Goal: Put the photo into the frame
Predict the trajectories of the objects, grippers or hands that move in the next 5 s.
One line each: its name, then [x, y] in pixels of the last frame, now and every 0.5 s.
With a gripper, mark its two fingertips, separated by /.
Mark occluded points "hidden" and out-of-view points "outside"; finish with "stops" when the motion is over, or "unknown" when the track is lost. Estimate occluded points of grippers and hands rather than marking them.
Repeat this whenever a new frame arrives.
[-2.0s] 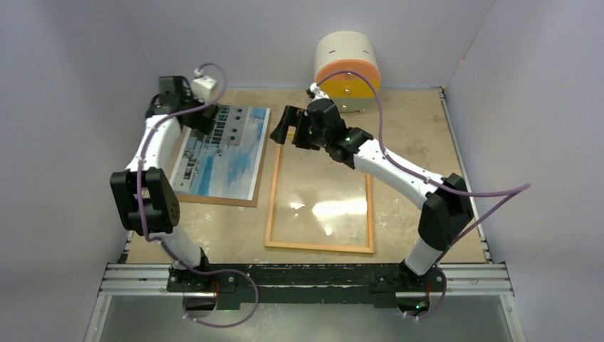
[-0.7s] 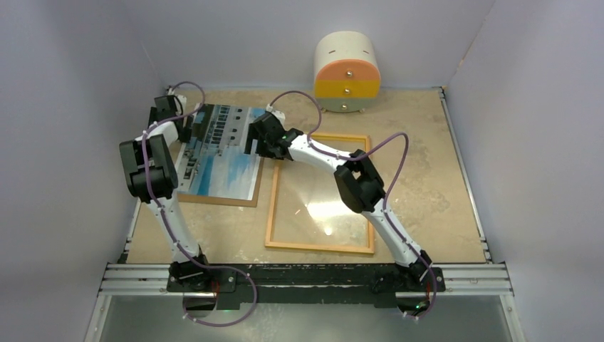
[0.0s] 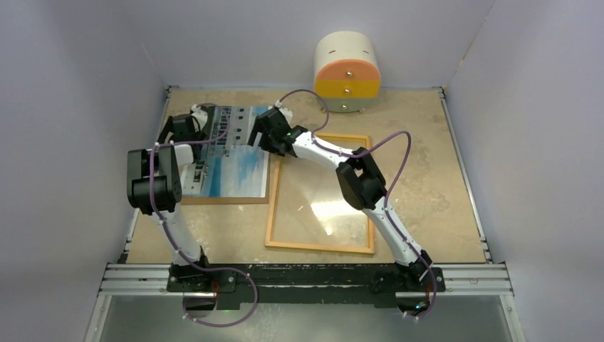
photo print of building and sky: [226, 151] [224, 159] [223, 167] [221, 174] [222, 177] [224, 180] stops
brown backing board: [226, 157] [224, 165] [222, 172] [220, 180] [221, 183] [224, 185] stops
robot's left gripper: [164, 138]/[187, 148] [163, 136]/[186, 148] [163, 139]/[185, 151] [154, 151]/[178, 164] [162, 131]/[186, 141] [169, 139]/[193, 148] [169, 140]/[192, 152] stops
robot's right gripper: [251, 143]/[272, 150] [256, 136]/[275, 143] [243, 168]/[264, 170] [247, 175]/[268, 179] [254, 161]/[275, 168] [260, 150]/[278, 161] [260, 149]/[276, 158] [259, 154]/[276, 158] [258, 157]/[275, 159] [254, 153]/[271, 155] [259, 159]/[277, 162]

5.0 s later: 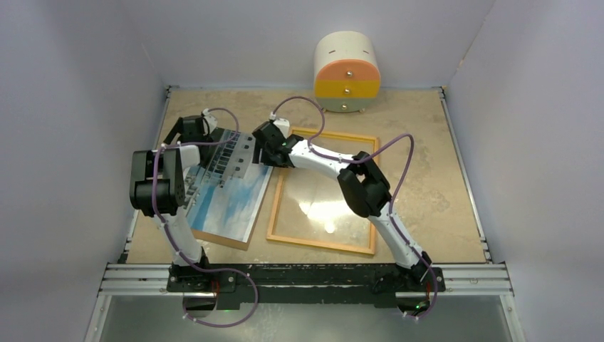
robot's right gripper: [259, 159]/[277, 161] [266, 147]/[284, 151] [265, 146]/[282, 148] [263, 146]/[280, 147] [264, 146]/[283, 147] [267, 138]/[287, 140] [264, 137]/[280, 140] [266, 137]/[279, 142] [265, 137]/[275, 143] [263, 137]/[272, 144] [267, 148]/[269, 150]

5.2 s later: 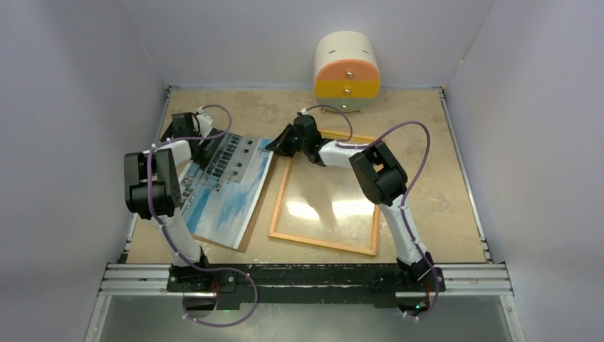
photo print of building and sky: [225, 185] [252, 167] [390, 81] [404, 158] [376, 192] [336, 195] [327, 196] [325, 193] [320, 189] [325, 190] [328, 191]
robot's left gripper: [170, 141]/[192, 154] [162, 129]/[187, 141] [166, 138]/[191, 150] [167, 141]/[192, 153] [169, 144]/[194, 157] [172, 145]/[196, 159] stops
robot's right gripper: [266, 148]/[266, 148] [281, 117]/[281, 117] [430, 45]/[430, 45] [362, 103]/[362, 103] [333, 141]/[333, 141] [314, 140]/[314, 140] [325, 138]/[325, 138] [331, 133]/[331, 133] [327, 125]/[327, 125] [322, 129]/[322, 129] [321, 129]/[321, 129]

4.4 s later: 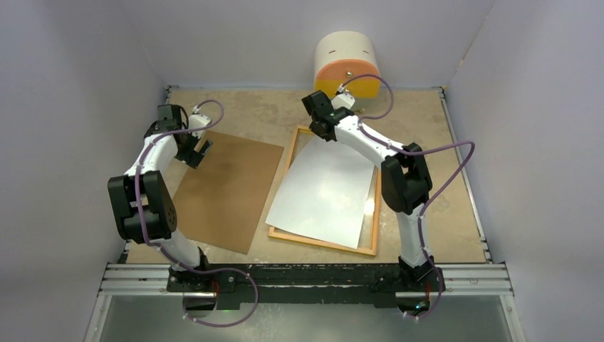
brown backing board: [226, 190] [226, 190] [226, 190] [226, 190] [226, 190] [226, 190] [226, 190] [226, 190] [223, 189] [219, 187] [211, 180]
robot's left gripper: [172, 149]/[195, 163] [171, 148]/[195, 163] [171, 149]/[195, 163] [172, 149]/[195, 165] [172, 151]/[195, 166] [164, 148]/[188, 163] [146, 160]/[171, 172] [150, 164]/[175, 175] [160, 163]/[185, 175] [161, 163]/[185, 175] [170, 157]/[193, 170]
robot's right gripper: [322, 129]/[322, 129] [320, 127]/[320, 127] [323, 133]/[323, 133] [313, 132]/[330, 139] [307, 130]/[330, 139] [306, 127]/[328, 137] [242, 172]/[267, 176] [248, 184]/[272, 190] [244, 182]/[267, 192] [245, 172]/[263, 186] [235, 151]/[245, 166]

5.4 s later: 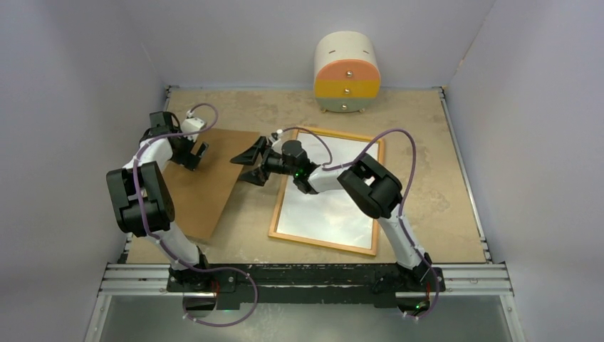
brown backing board: [203, 181] [198, 185] [198, 186] [197, 187] [196, 188] [207, 193] [210, 193] [213, 189] [219, 186] [225, 184] [229, 152]
robot's left gripper: [177, 155]/[199, 168] [192, 162]/[213, 172] [136, 137]/[165, 146] [131, 145]/[158, 154] [138, 151]/[164, 160] [155, 158]/[180, 167] [161, 159]/[184, 169] [162, 158]/[183, 168] [188, 168]/[205, 175] [188, 168]/[207, 174] [184, 138]/[205, 147]
robot's right gripper: [230, 161]/[237, 177] [226, 173]/[233, 186] [227, 165]/[233, 177] [231, 177]/[246, 187] [230, 182]/[252, 192] [238, 184]/[261, 195] [239, 181]/[258, 195] [239, 165]/[255, 179] [228, 142]/[232, 156] [235, 155]/[246, 166] [253, 146]/[253, 146]

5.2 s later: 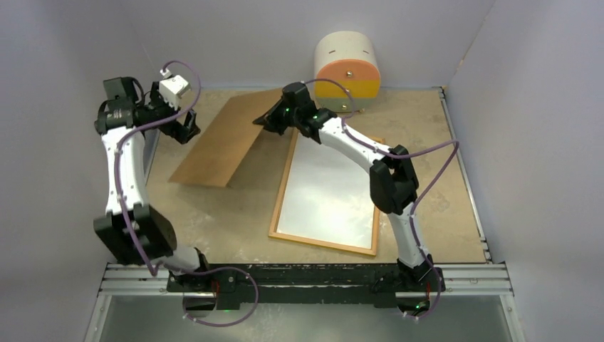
brown backing board: [231, 136] [227, 109] [222, 115] [216, 121] [226, 120] [235, 130] [236, 139] [235, 144] [237, 126] [272, 120] [313, 142]
robot's left gripper: [179, 112]/[200, 130] [192, 121]/[205, 154] [204, 125]/[211, 151] [205, 130]/[206, 132] [207, 115]/[207, 117] [215, 131]/[215, 133] [216, 138]/[216, 140] [216, 140]/[216, 142] [193, 85]/[214, 118] [157, 52]/[193, 74] [178, 94]/[204, 110]
robot's right gripper: [255, 123]/[255, 123] [254, 102]/[254, 102] [243, 110]/[243, 110] [240, 107]/[245, 122] [274, 101]/[292, 92] [250, 144]/[258, 112] [255, 151]/[260, 123] [253, 141]/[253, 138] [247, 131]/[247, 131] [289, 96]/[289, 96] [336, 125]/[336, 125]

